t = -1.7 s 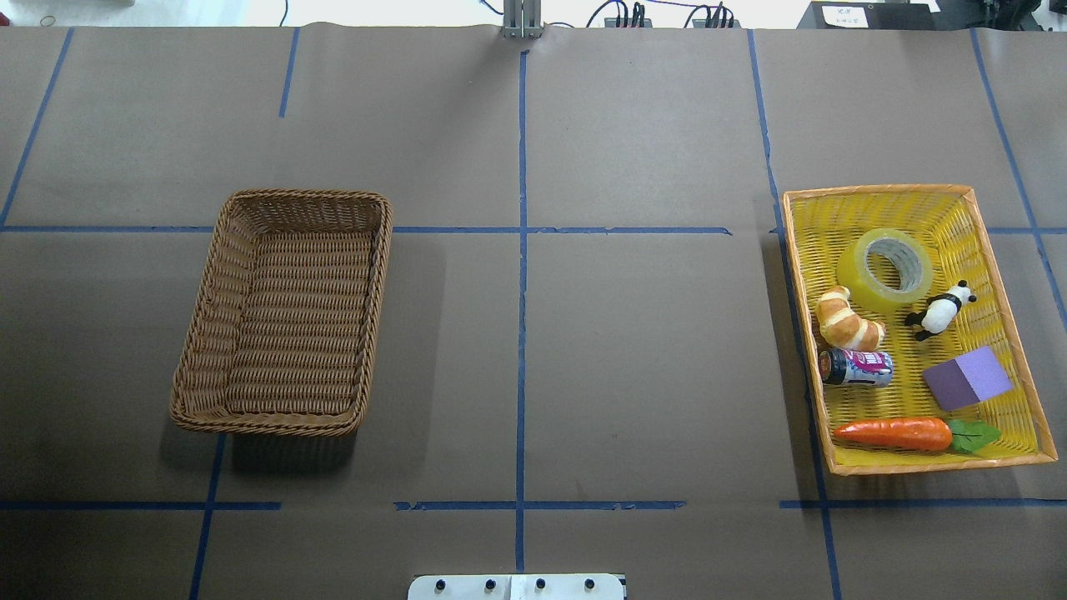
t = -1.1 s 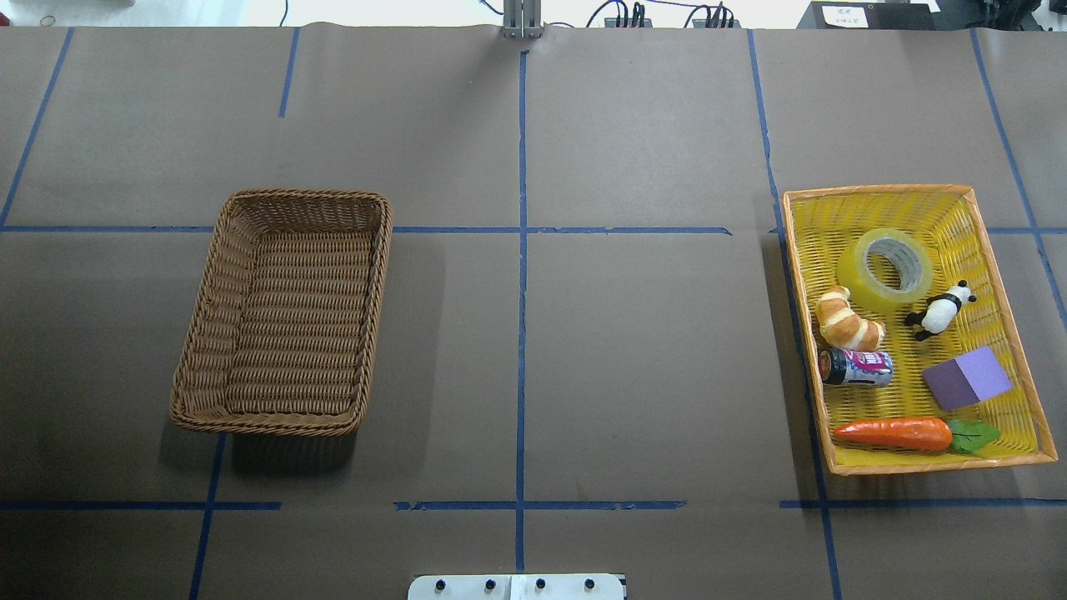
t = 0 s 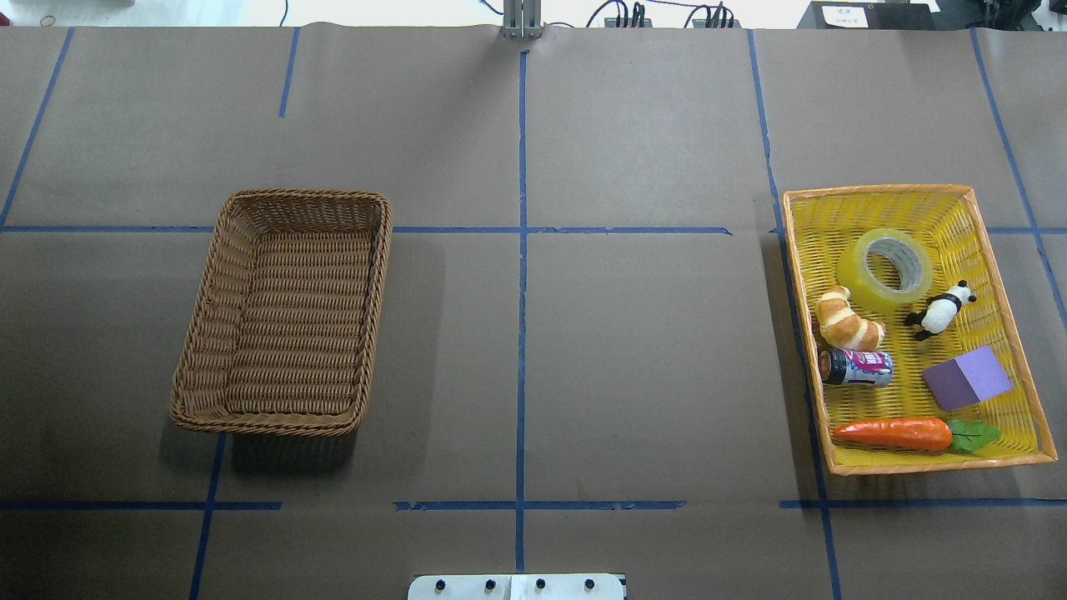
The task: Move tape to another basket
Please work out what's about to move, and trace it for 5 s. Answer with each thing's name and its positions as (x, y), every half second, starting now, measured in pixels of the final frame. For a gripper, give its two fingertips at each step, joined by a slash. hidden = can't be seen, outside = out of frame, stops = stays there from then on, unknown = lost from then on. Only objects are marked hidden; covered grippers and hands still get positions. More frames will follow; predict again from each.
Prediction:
yellow tape roll: (885, 270) (885, 270) (885, 270) (885, 270) (885, 270) (885, 270) (885, 270) (885, 270) (884, 270) (889, 256) (867, 199)
robot's right gripper: outside outside outside outside (1022, 200)/outside (931, 224)/(989, 219) (890, 250)/(946, 243) (882, 270)/(937, 263) (889, 272)/(924, 267) (907, 260)/(919, 259) (908, 212)/(920, 212)

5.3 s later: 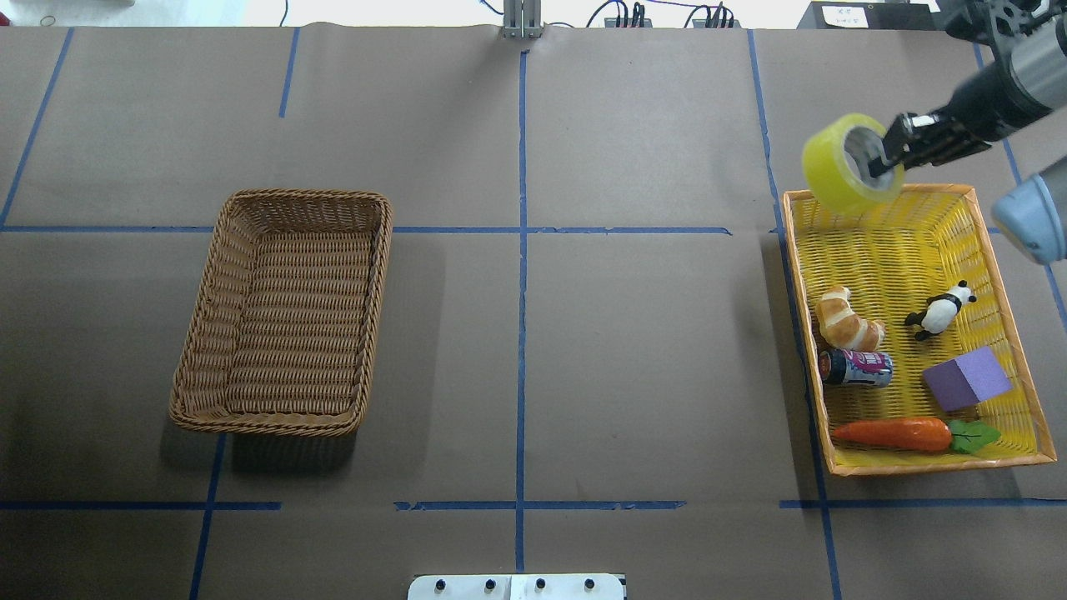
yellow tape roll: (852, 163) (732, 159) (638, 190) (599, 249) (560, 308) (526, 362) (517, 389) (509, 417) (499, 429) (489, 431) (478, 433)
robot's left gripper: outside outside outside/(46, 147) (109, 197)/(162, 169) (210, 260)/(251, 219) (309, 299)/(329, 240) (392, 328)/(390, 247) (429, 364)/(422, 277) (461, 399)/(459, 312) (483, 430)/(484, 343) (494, 441)/(496, 353)
robot's right gripper: (866, 174)/(878, 176) (753, 172)/(765, 176) (658, 207)/(671, 213) (586, 276)/(597, 284) (556, 330)/(567, 338) (541, 382)/(550, 389) (523, 424)/(528, 431) (518, 432)/(522, 439) (503, 447)/(507, 454) (491, 444)/(495, 450) (483, 444)/(488, 451)

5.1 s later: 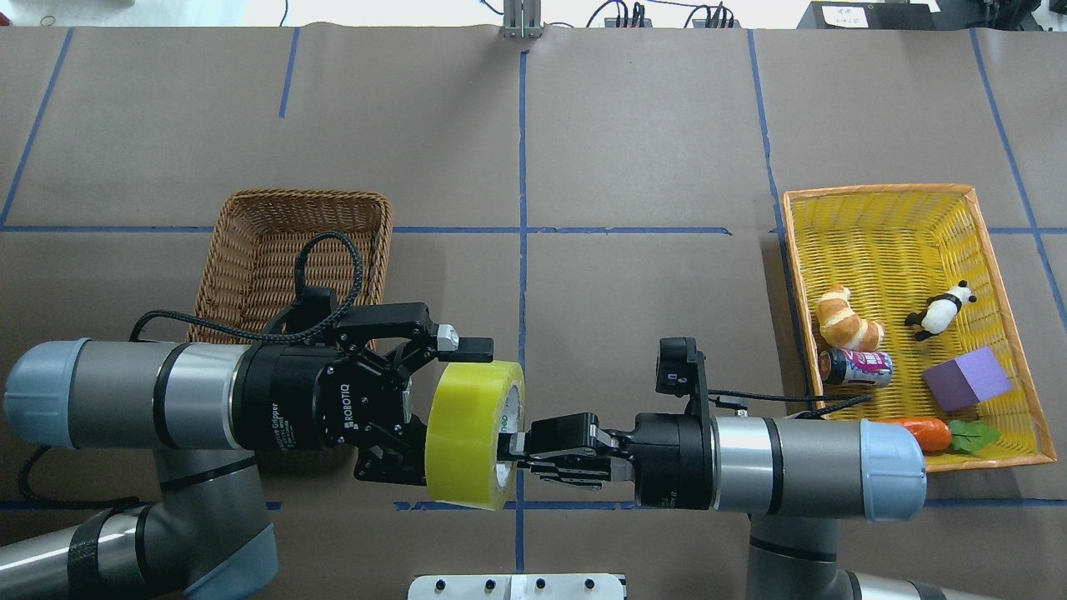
yellow tape roll: (475, 433) (479, 437) (479, 442) (451, 404) (363, 326) (322, 294) (298, 292) (274, 303) (280, 315) (302, 312) (302, 312)
robot's left gripper: (494, 441)/(496, 354) (493, 442)/(494, 358) (505, 414)/(506, 392) (482, 376)/(482, 355) (384, 285)/(387, 266) (353, 270)/(362, 254) (338, 270)/(349, 259) (304, 293)/(317, 287) (291, 314)/(312, 307) (255, 311)/(310, 294) (118, 225)/(174, 214)
robot's right gripper: (483, 445)/(487, 452) (484, 444)/(488, 451) (490, 433)/(505, 459) (496, 426)/(513, 457) (505, 354)/(533, 388) (532, 274)/(586, 299) (614, 223)/(676, 235) (712, 200)/(777, 197) (806, 176)/(872, 164) (876, 167)/(940, 151) (987, 166)/(1050, 142)

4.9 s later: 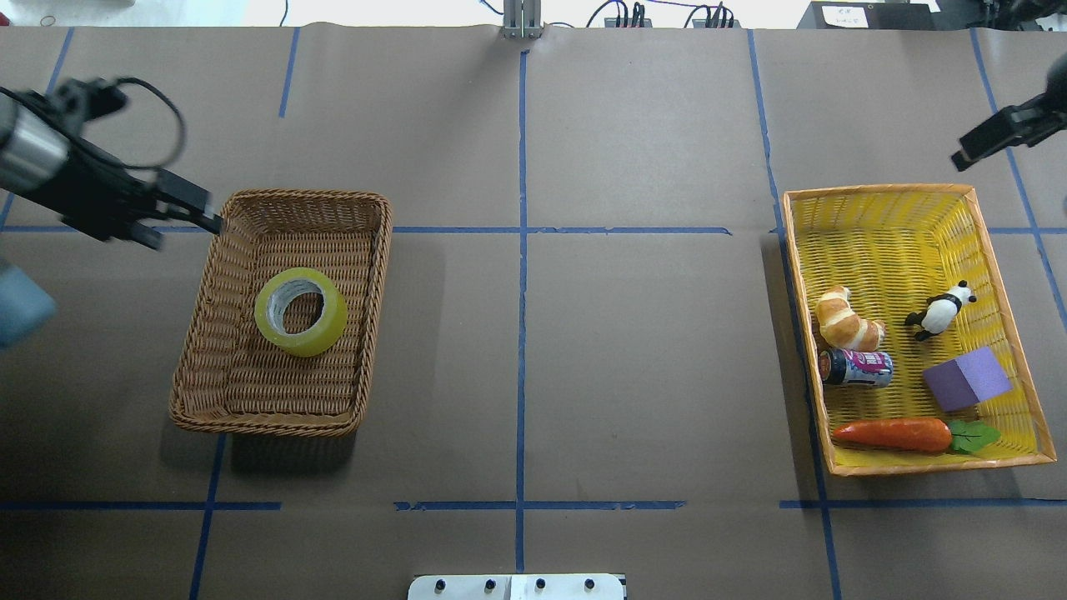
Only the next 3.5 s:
robot's left gripper: (172, 250)/(227, 235) outside/(28, 182) outside outside outside outside outside outside
robot's right gripper: (954, 165)/(1018, 143) outside outside outside outside stops

